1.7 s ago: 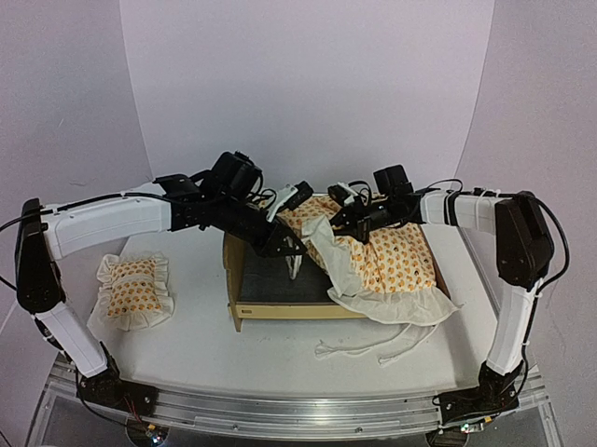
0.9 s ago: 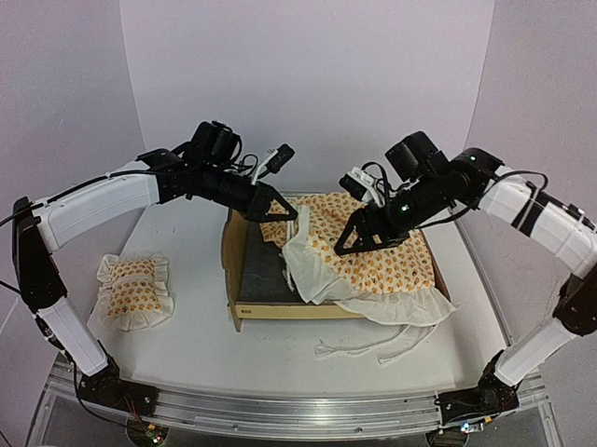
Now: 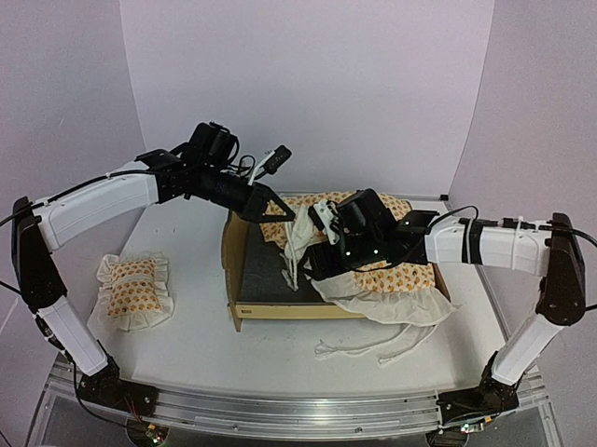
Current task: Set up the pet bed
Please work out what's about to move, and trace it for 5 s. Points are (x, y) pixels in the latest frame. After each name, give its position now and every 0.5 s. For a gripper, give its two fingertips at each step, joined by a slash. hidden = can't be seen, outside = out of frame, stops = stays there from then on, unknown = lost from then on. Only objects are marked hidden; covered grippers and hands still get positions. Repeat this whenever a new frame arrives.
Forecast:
robot's left gripper: (294, 218)/(294, 218) (293, 222)/(293, 222) (287, 223)/(287, 223) (288, 219)/(289, 219) (288, 218)/(288, 218) (289, 218)/(289, 219) (289, 216)/(290, 216) (271, 247)/(286, 260) (264, 243)/(280, 253) (288, 262)/(309, 271) (276, 280)/(298, 288)
robot's right gripper: (300, 267)/(321, 261) (299, 272)/(306, 270) (267, 277)/(278, 279) (294, 314)/(302, 309) (291, 286)/(305, 281) (283, 264)/(294, 259) (272, 257)/(275, 256) (293, 240)/(293, 240) (303, 230)/(304, 230) (317, 223)/(317, 223) (321, 221)/(321, 222)

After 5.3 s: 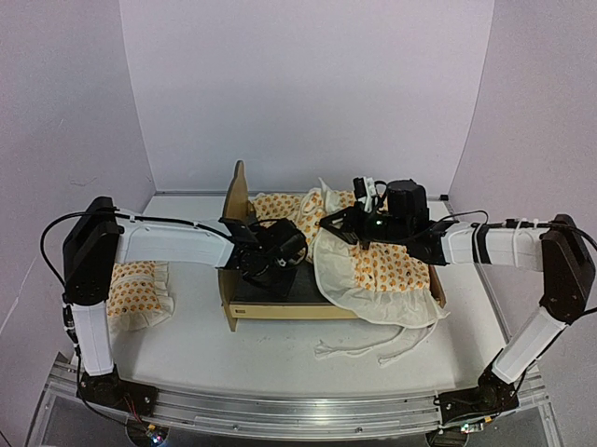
orange-patterned cushion with white ruffle and ties: (360, 253) (360, 253) (360, 253) (359, 253) (356, 254) (354, 255) (349, 256) (343, 256) stops
robot's left gripper: (272, 282)/(286, 287) (279, 273)/(280, 273) (263, 255)/(264, 255) (262, 243)/(262, 244) (242, 215)/(242, 216) (242, 215)/(243, 215) (242, 218)/(243, 218) (243, 227)/(243, 227) (241, 227)/(242, 227) (241, 234)/(241, 235) (243, 243)/(243, 244)
robot's right gripper: (323, 222)/(323, 222) (323, 226)/(323, 227) (320, 236)/(320, 236) (316, 233)/(316, 233) (294, 234)/(294, 234) (281, 244)/(281, 244) (275, 272)/(275, 272) (279, 307)/(279, 307) (277, 276)/(278, 276) (274, 299)/(275, 298) (282, 316)/(303, 307)

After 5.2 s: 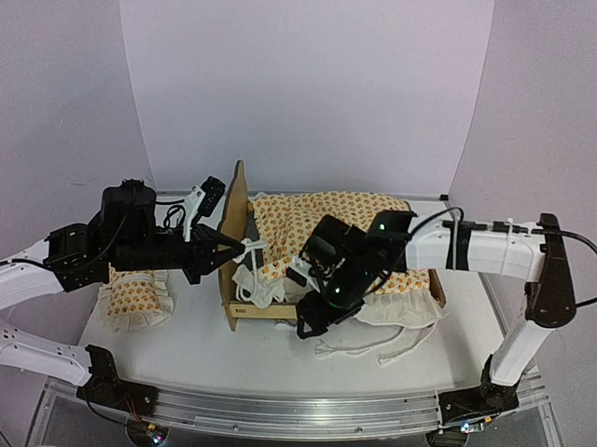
wooden pet bed frame: (326, 257) (326, 256) (326, 251) (326, 249) (326, 249) (326, 249) (326, 248) stops
robot's left gripper: (242, 248)/(243, 248) (241, 242)/(241, 243) (242, 244)/(242, 244) (245, 246)/(246, 246) (221, 316)/(221, 316) (212, 347)/(218, 347) (213, 309)/(236, 313) (247, 278)/(271, 274) (246, 288)/(270, 285) (245, 267)/(268, 275) (260, 273)/(282, 291)
robot's right gripper: (300, 336)/(322, 324) (285, 335)/(305, 323) (290, 322)/(311, 313) (281, 319)/(281, 319) (261, 383)/(261, 383) (275, 384)/(286, 375) (351, 303)/(369, 284) (332, 304)/(342, 278) (327, 291)/(328, 286) (349, 307)/(349, 306) (374, 313)/(374, 313)

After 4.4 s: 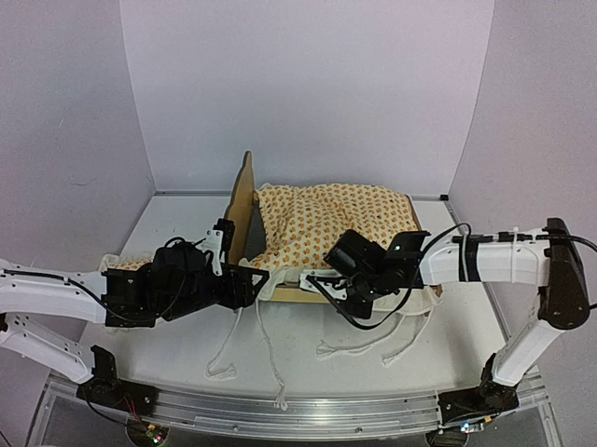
robot's left gripper: (243, 271)/(267, 276) (258, 267)/(281, 284) (269, 282)/(292, 301) (263, 281)/(264, 282) (266, 288)/(276, 302) (266, 259)/(289, 283) (302, 255)/(318, 262) (276, 246)/(298, 257) (237, 254)/(256, 264) (203, 334)/(225, 335) (208, 358)/(221, 360)
robot's right gripper: (342, 299)/(342, 299) (369, 313)/(369, 313) (367, 312)/(367, 312) (368, 307)/(368, 306) (378, 309)/(382, 305) (408, 286)/(430, 277) (404, 280)/(419, 275) (394, 272)/(407, 268) (384, 274)/(407, 261) (294, 355)/(319, 340) (276, 384)/(297, 367)

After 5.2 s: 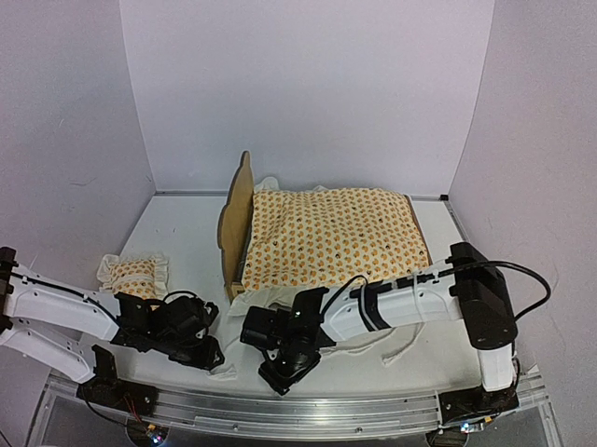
robot's left gripper: (211, 359)/(222, 361) (225, 360)/(231, 361) (229, 339)/(248, 335) (244, 354)/(259, 344) (238, 326)/(238, 326) (219, 313)/(219, 313) (213, 316)/(214, 316) (235, 361)/(236, 361) (238, 354)/(251, 357) (235, 322)/(239, 323) (232, 318)/(239, 319)
robot's right gripper: (275, 388)/(294, 371) (289, 377)/(289, 377) (265, 372)/(265, 372) (247, 364)/(247, 364) (241, 372)/(253, 357) (223, 393)/(236, 370) (235, 377)/(235, 377) (324, 369)/(324, 369) (309, 362)/(309, 362) (301, 361)/(301, 361) (290, 353)/(290, 352)

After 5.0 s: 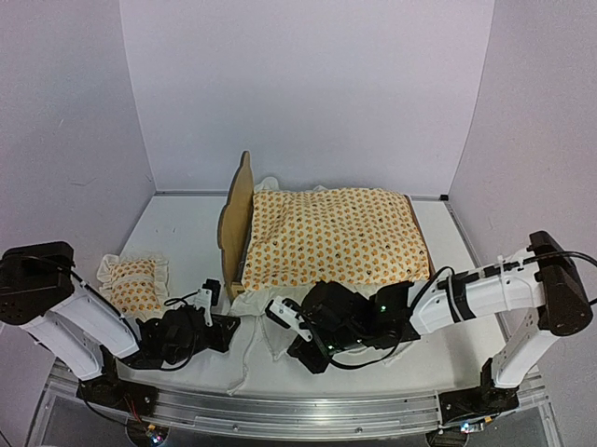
robot's left gripper: (233, 319)/(238, 320) (245, 288)/(252, 289) (250, 298)/(256, 299) (243, 312)/(247, 312) (251, 309)/(257, 309) (250, 306)/(257, 307) (255, 301)/(262, 301) (262, 298)/(263, 299) (251, 293)/(252, 293) (244, 298)/(245, 298) (247, 302)/(249, 302)
robot's right gripper: (290, 353)/(291, 353) (289, 348)/(289, 348) (289, 347)/(289, 347) (289, 347)/(289, 347) (289, 346)/(289, 346) (289, 344)/(289, 344) (289, 343)/(289, 343) (289, 341)/(289, 341) (286, 327)/(286, 327) (262, 309)/(262, 309) (247, 311)/(247, 311)

